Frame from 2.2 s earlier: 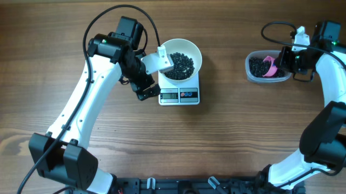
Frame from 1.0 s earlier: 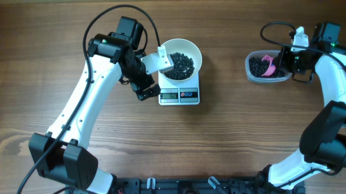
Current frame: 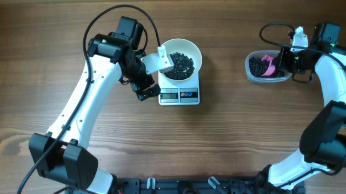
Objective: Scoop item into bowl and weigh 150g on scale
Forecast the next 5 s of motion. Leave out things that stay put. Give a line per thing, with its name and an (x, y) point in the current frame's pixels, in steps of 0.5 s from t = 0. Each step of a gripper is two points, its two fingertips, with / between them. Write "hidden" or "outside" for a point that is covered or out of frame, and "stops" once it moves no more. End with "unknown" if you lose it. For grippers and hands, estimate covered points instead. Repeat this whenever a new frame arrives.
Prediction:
pink scoop with blue handle: (271, 66) (271, 66) (270, 65) (270, 64) (276, 62) (276, 59) (269, 54) (223, 46) (194, 48) (192, 41) (190, 40)
robot's right gripper: (273, 62)/(273, 62) (272, 62)/(272, 62) (271, 61)/(271, 61) (273, 61)/(273, 61) (285, 61)/(286, 61) (287, 59)/(287, 59) (280, 55)/(280, 55) (235, 45)/(235, 45) (203, 46)/(203, 46) (198, 42)/(198, 42) (194, 43)/(195, 42)

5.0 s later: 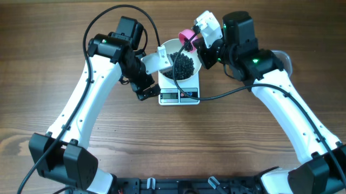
pink scoop with blue handle: (190, 40) (189, 42) (186, 43) (207, 46) (255, 59) (274, 66) (279, 68) (275, 67) (274, 67) (277, 66) (275, 62)
robot's right gripper: (194, 43)/(195, 42) (192, 45)/(193, 45) (191, 49)/(191, 49) (205, 39)/(205, 39) (263, 58)/(263, 58) (280, 63)/(281, 63) (268, 66)/(269, 66) (267, 62)/(267, 63) (278, 64)/(278, 64) (284, 66)/(284, 66) (292, 64)/(292, 64)

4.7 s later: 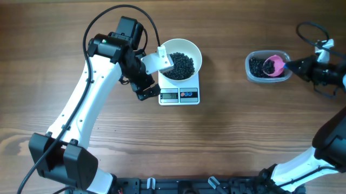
pink scoop with blue handle: (278, 66) (273, 59) (261, 54) (221, 53) (190, 51) (193, 48) (193, 46) (192, 45) (190, 47) stops
robot's right gripper: (287, 65)/(287, 65) (291, 61)/(291, 61) (271, 54)/(271, 55) (226, 48)/(226, 48) (198, 49)/(198, 49) (200, 45)/(200, 45) (200, 44)/(200, 44) (199, 44)/(200, 43) (194, 47)/(194, 47) (193, 52)/(193, 51) (193, 48)/(193, 48)

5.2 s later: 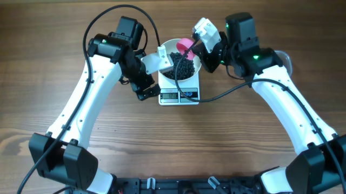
pink scoop with blue handle: (189, 48) (217, 48) (275, 69) (273, 68) (273, 67) (271, 67) (266, 67) (274, 69) (271, 69) (269, 68) (268, 67)
robot's right gripper: (194, 50)/(194, 50) (223, 46)/(224, 46) (276, 65)/(277, 65) (275, 64)/(275, 64) (274, 64)/(275, 64) (274, 64)/(275, 64) (269, 64)/(270, 64) (271, 67)/(272, 67) (263, 64)/(264, 64) (262, 60)/(263, 60) (272, 64)/(273, 64)

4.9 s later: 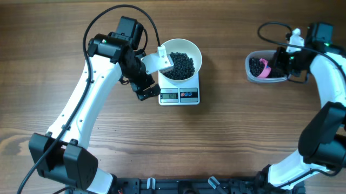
pink scoop with blue handle: (267, 68) (275, 65) (271, 56) (236, 53) (207, 47) (189, 40) (183, 35) (191, 36) (216, 36) (235, 22) (233, 15)
robot's right gripper: (269, 64)/(270, 64) (286, 63)/(286, 63) (283, 57)/(283, 57) (250, 50)/(250, 50) (217, 43)/(217, 43) (192, 45)/(192, 45) (191, 40)/(191, 40) (194, 44)/(194, 44) (222, 36)/(222, 36) (239, 30)/(239, 30) (241, 12)/(241, 12)

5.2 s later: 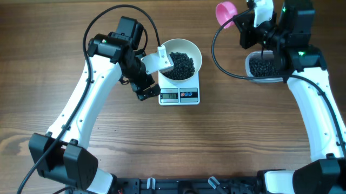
pink scoop with blue handle: (230, 15) (224, 18) (201, 30) (180, 40) (187, 22) (184, 45) (185, 50) (185, 54) (185, 59) (179, 64) (177, 67)
robot's right gripper: (234, 18)/(235, 18) (230, 20)/(230, 20) (207, 30)/(207, 30) (186, 40)/(186, 40) (197, 15)/(197, 15) (188, 45)/(188, 44) (185, 47)/(185, 47) (188, 50)/(189, 50) (186, 56)/(186, 56) (181, 62)/(181, 62) (182, 59)/(182, 59)

